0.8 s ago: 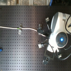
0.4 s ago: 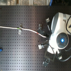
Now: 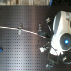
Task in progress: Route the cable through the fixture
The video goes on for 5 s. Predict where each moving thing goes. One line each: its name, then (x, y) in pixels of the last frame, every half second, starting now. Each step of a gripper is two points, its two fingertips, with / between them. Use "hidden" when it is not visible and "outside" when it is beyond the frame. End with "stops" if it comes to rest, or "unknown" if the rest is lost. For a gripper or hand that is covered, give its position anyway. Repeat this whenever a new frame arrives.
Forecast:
white cable with colored marks: (29, 32) (30, 32) (32, 32) (32, 32) (32, 31) (31, 31) (31, 32) (30, 32) (30, 32) stops
robot's right gripper: (53, 39)/(53, 38) (55, 38)/(55, 37) (58, 37)/(58, 36) (62, 36)/(62, 35) (60, 35)/(60, 35) (60, 37)/(60, 36) (59, 37)/(58, 36) (58, 38)/(58, 37) (57, 39)/(57, 39) (53, 39)/(53, 38) (53, 38)/(53, 37)

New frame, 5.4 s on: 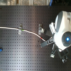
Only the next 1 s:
robot's right gripper: (53, 37)/(53, 36) (52, 36)/(52, 35) (50, 35)/(50, 34)

